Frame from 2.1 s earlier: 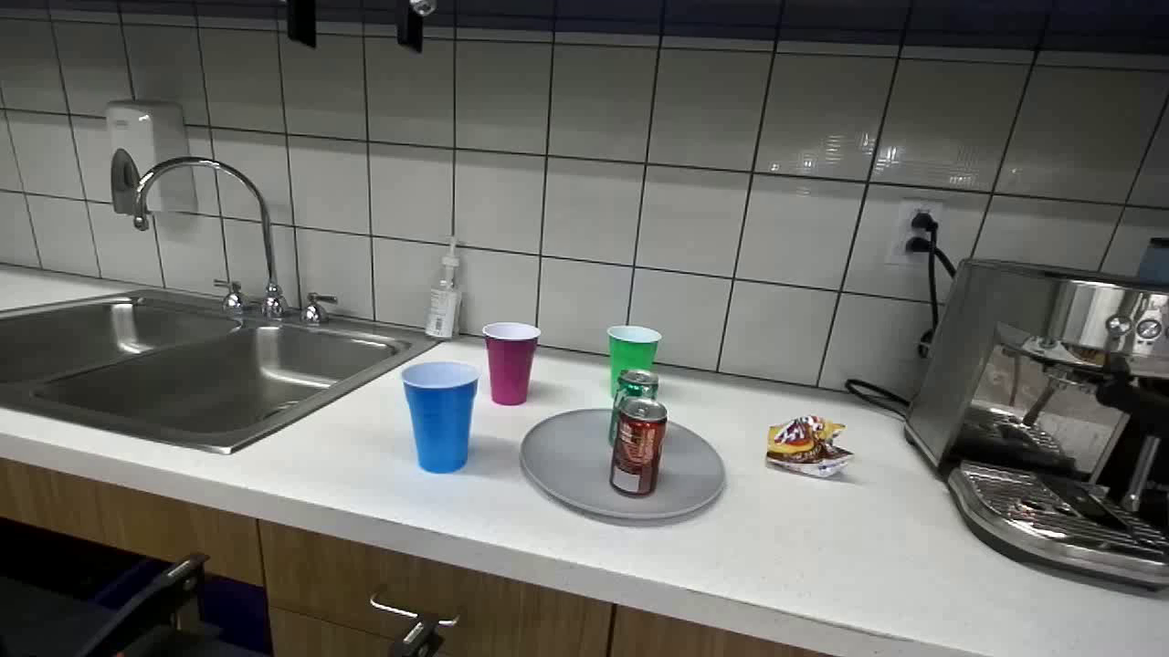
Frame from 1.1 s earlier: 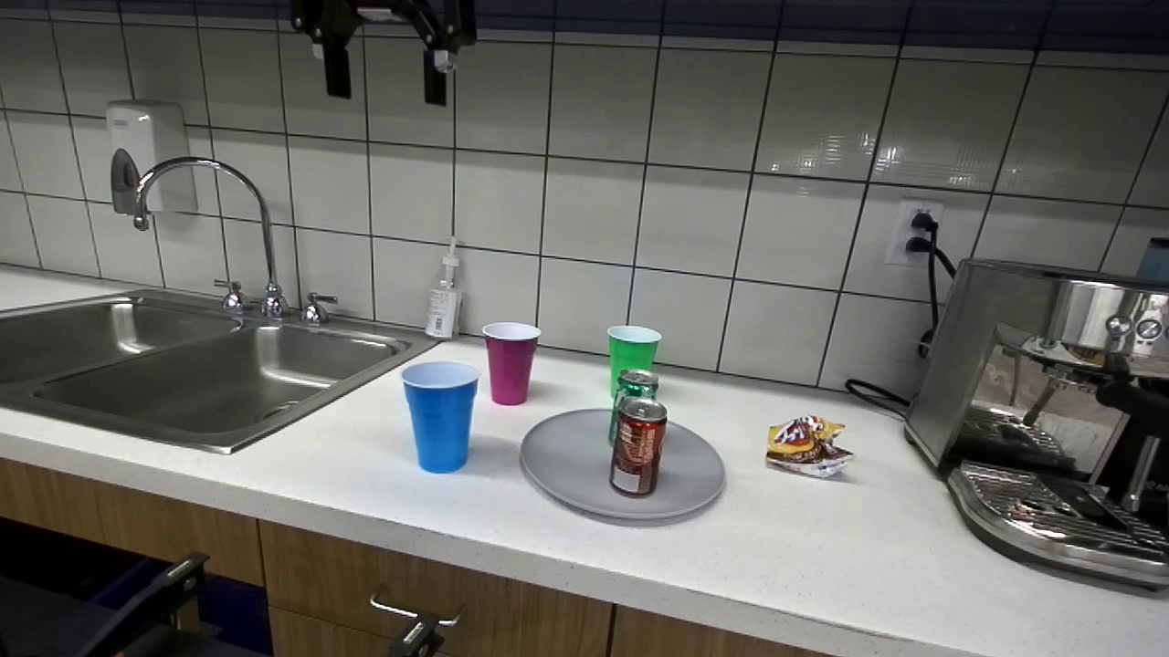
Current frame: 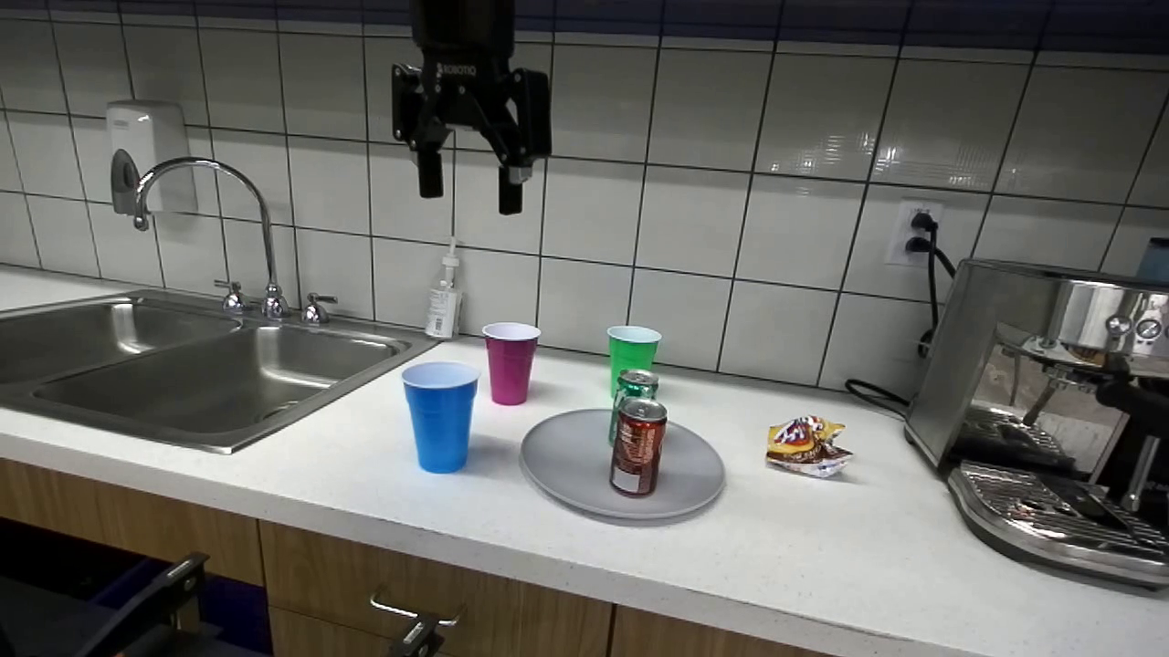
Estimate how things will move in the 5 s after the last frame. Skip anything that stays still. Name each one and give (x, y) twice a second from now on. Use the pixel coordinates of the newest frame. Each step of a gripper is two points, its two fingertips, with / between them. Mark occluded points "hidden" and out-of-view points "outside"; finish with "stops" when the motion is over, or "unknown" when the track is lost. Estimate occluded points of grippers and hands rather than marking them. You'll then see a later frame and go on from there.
gripper: (511, 211)/(434, 198) (554, 253)/(483, 237) (587, 308)/(524, 291) (615, 338)/(557, 322) (632, 361)/(579, 347) (644, 388)/(594, 372) (650, 406)/(601, 389) (654, 422)/(606, 405) (649, 436)/(606, 417) (646, 446)/(609, 422) (658, 443)/(623, 419)

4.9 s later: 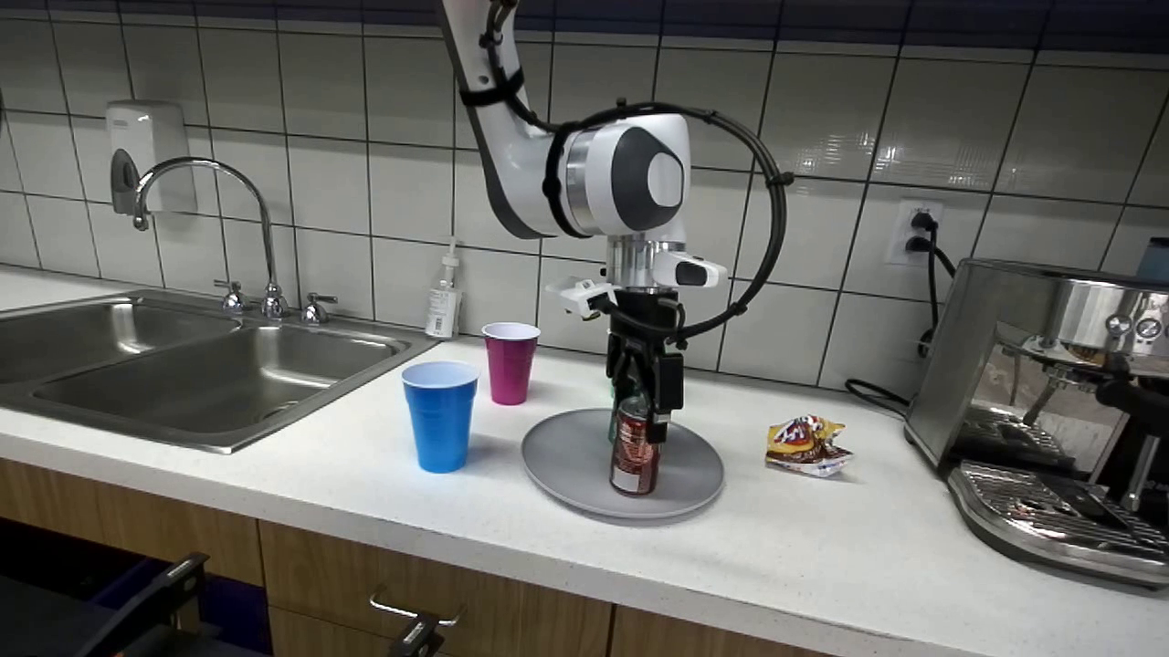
red soda can: (637, 447) (637, 437) (636, 428) (639, 414) (665, 392) (718, 384) (785, 398) (822, 426) (858, 455) (892, 483) (893, 495)
gripper: (657, 443)/(622, 419) (657, 442)/(634, 425) (657, 440)/(633, 423) (661, 416)/(637, 399) (684, 389)/(658, 373) (750, 382)/(718, 365) (818, 399)/(781, 381) (875, 433)/(836, 413) (915, 473)/(873, 451) (930, 490)/(887, 467) (955, 475)/(890, 444)

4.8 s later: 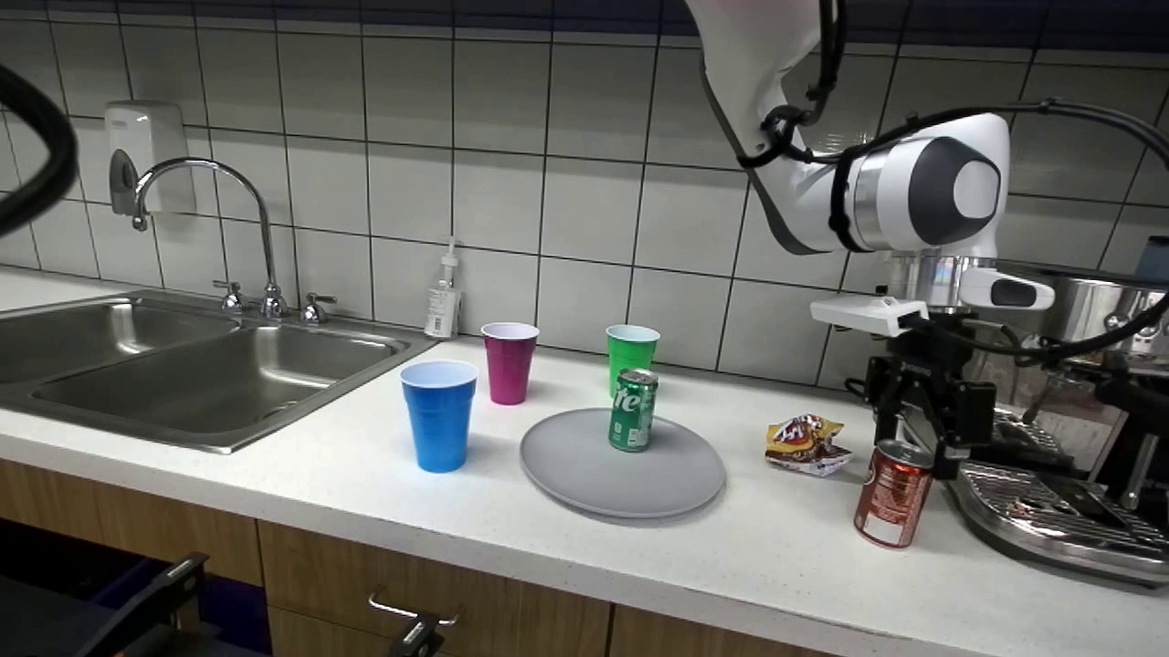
gripper: (947, 483)/(887, 454) (960, 457)/(895, 428) (936, 409)/(872, 384) (830, 379)/(774, 358) (720, 358)/(668, 341) (656, 348)/(604, 334) (651, 348)/(599, 334) (647, 365)/(598, 349) (645, 389)/(598, 370) (645, 402)/(602, 384) (646, 406)/(607, 388)

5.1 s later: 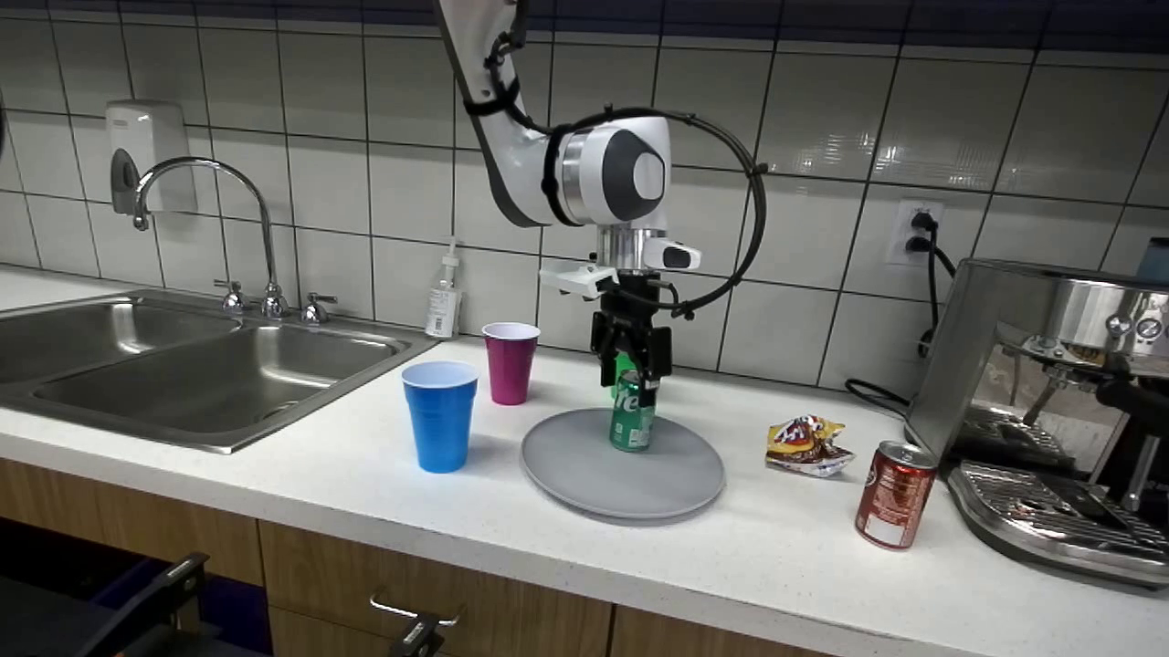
green soda can: (634, 411) (634, 411) (636, 409) (662, 401) (689, 392) (721, 389) (757, 403) (771, 431) (781, 451) stops
gripper: (647, 407)/(608, 388) (652, 409)/(616, 391) (651, 412)/(627, 399) (657, 407)/(635, 392) (689, 394)/(667, 378) (740, 395)/(716, 378) (780, 408)/(754, 390) (799, 441)/(772, 422) (801, 457)/(773, 438) (817, 441)/(775, 414) (810, 407)/(768, 382)

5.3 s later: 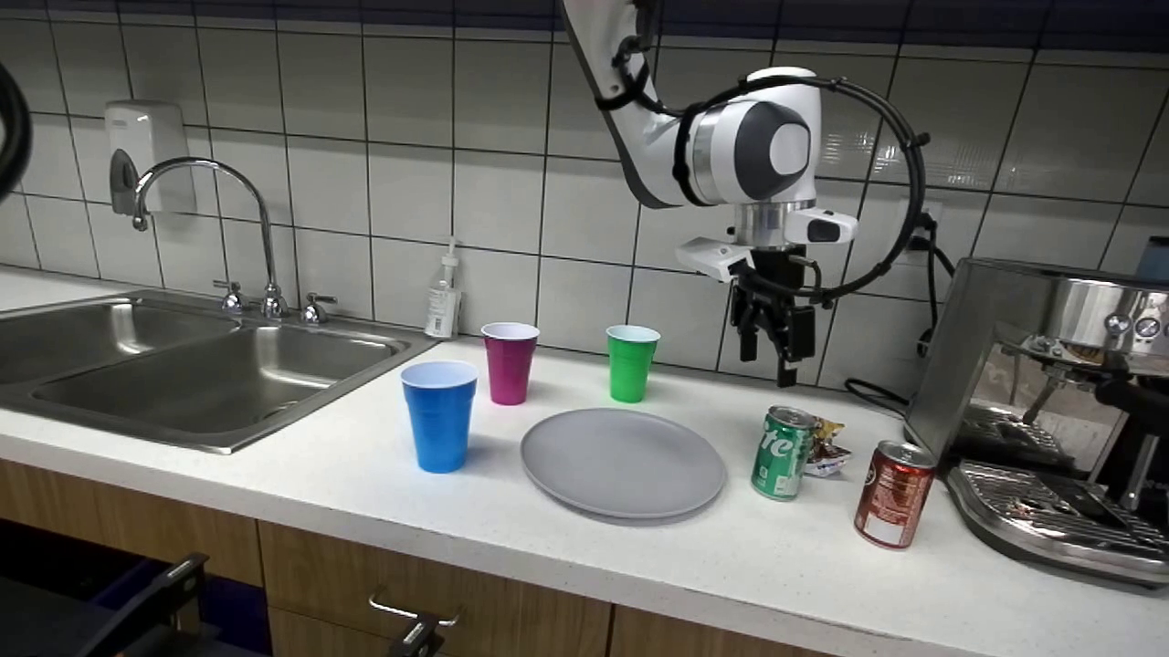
gripper: (790, 388)/(750, 365) (739, 374)/(703, 353) (697, 366)/(663, 346) (673, 358)/(641, 338) (669, 356)/(638, 337) (666, 359)/(637, 341) (663, 367)/(640, 353) (655, 364)/(649, 360) (653, 359)/(653, 358) (657, 347)/(657, 346) (664, 353)/(663, 353)

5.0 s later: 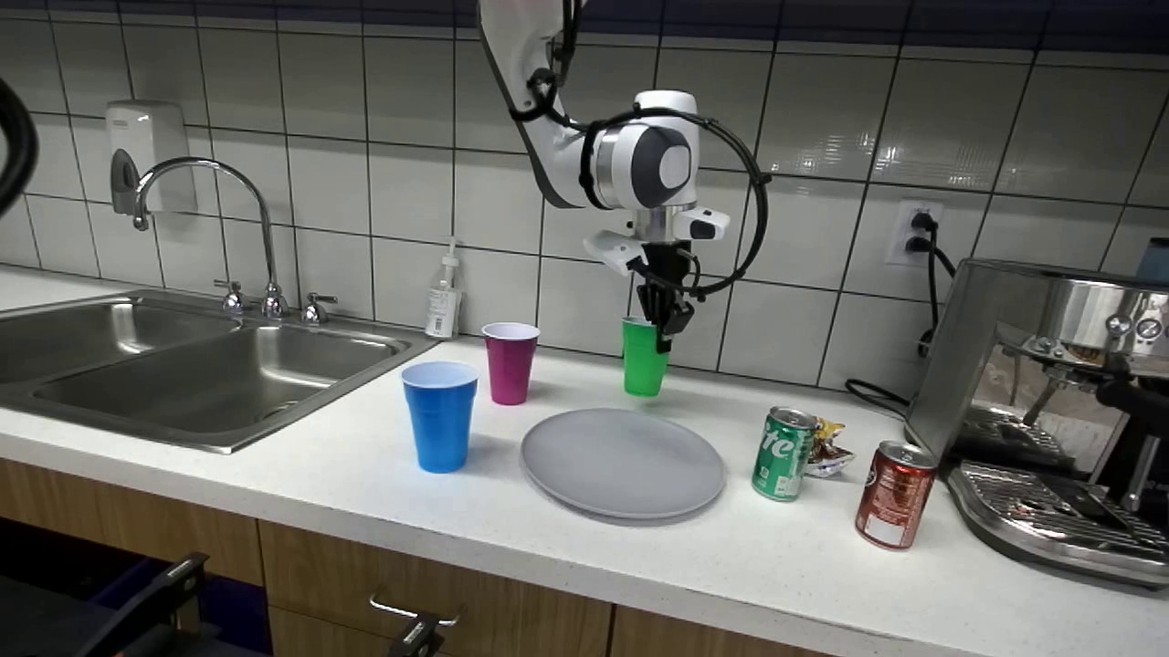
green plastic cup: (647, 356) (655, 374) (663, 391) (667, 402) stops
gripper: (664, 353)/(663, 353) (675, 369)/(674, 369) (683, 386)/(682, 386) (686, 399)/(685, 398) (689, 406)/(676, 395) (703, 387)/(672, 362) (691, 359)/(656, 333) (649, 344)/(612, 319) (605, 332)/(565, 310) (574, 329)/(532, 308) (551, 338)/(509, 318)

